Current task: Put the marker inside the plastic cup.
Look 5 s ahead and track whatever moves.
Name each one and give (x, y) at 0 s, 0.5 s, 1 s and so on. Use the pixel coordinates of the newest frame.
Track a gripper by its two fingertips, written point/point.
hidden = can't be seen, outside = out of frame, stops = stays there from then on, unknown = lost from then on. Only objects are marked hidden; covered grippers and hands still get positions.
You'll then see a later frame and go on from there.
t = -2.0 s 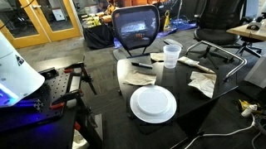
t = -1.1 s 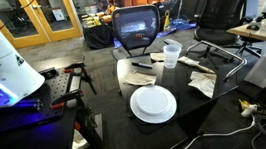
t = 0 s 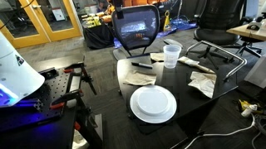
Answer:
gripper: (121, 18)/(118, 11) (127, 33)/(126, 25) (128, 36)/(128, 28) (127, 41)/(126, 33) (128, 49)/(127, 41) (133, 54)/(134, 46) (138, 59)/(139, 50) (139, 63)/(142, 55) (140, 66)/(143, 59) (142, 68)/(145, 60) (144, 68)/(148, 61)

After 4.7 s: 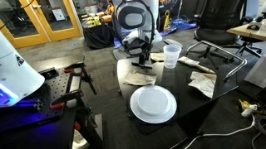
black and grey marker: (142, 65) (142, 65) (141, 64) (140, 61) (136, 52) (140, 38) (148, 24) (156, 12) (158, 16) (161, 21) (164, 22)
gripper: (143, 68)/(147, 60) (146, 68)/(148, 64) (148, 67)/(148, 65) (146, 63)/(147, 62) (142, 53)/(143, 52) (147, 38)/(147, 37) (159, 23)/(158, 23) (168, 10)/(167, 10) (168, 11)/(166, 11) (171, 17)/(169, 17) (173, 20)/(171, 19)

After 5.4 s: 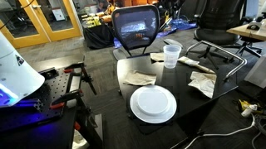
black and grey marker: (167, 22) (170, 21) (173, 19) (174, 18) (174, 20) (174, 22) (173, 27) (172, 33) (173, 41) (172, 48) (171, 54)
gripper: (175, 17)/(172, 17) (176, 13)/(173, 13) (178, 9)/(175, 9) (177, 10)/(174, 10) (176, 11)/(174, 12) (176, 13)/(173, 13) (174, 16)/(171, 17) (174, 23)/(172, 23) (176, 30)/(174, 30) (175, 36)/(173, 36) (174, 41)/(171, 40)

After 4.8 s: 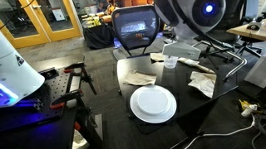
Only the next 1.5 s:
black and grey marker: (171, 53) (171, 55) (171, 57) (171, 59)
gripper: (174, 39)/(172, 39) (175, 42)/(169, 41) (182, 38)/(166, 37) (185, 27)/(167, 27)

